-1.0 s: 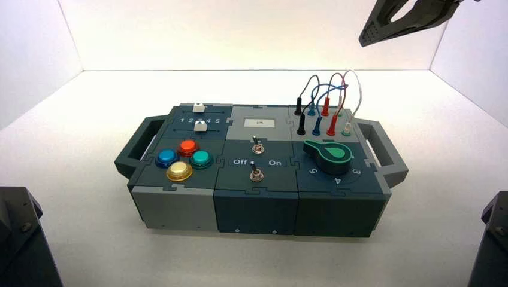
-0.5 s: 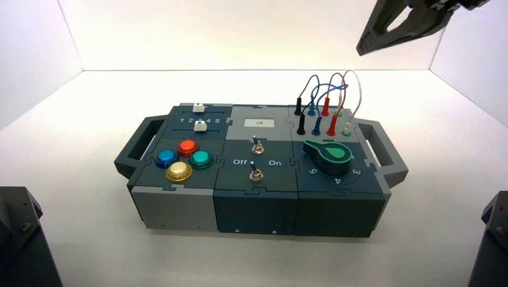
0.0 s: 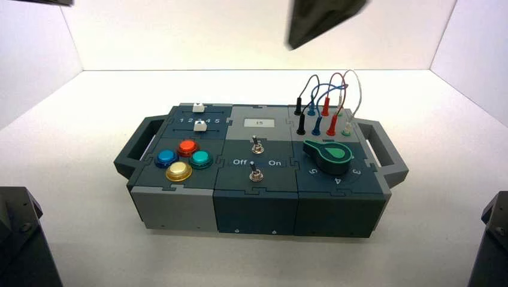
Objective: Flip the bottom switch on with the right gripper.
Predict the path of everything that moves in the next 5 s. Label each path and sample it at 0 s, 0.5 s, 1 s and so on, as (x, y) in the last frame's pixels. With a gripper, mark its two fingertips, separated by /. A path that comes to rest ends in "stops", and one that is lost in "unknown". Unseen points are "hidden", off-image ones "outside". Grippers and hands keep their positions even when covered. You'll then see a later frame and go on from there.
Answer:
left gripper: (72, 4)/(72, 2) (85, 9)/(87, 6) (100, 62)/(104, 59) (129, 99)/(133, 97) (142, 139)/(146, 136) (146, 147)/(150, 145) stops
right gripper: (288, 44)/(292, 49) (205, 107)/(209, 108) (189, 120)/(193, 121) (198, 123)/(202, 124) (208, 129)/(212, 131) (212, 147)/(216, 148) (222, 172)/(226, 173) (224, 166)/(227, 167) (236, 174)/(240, 174) (241, 178)/(245, 178) (255, 170)/(259, 170)

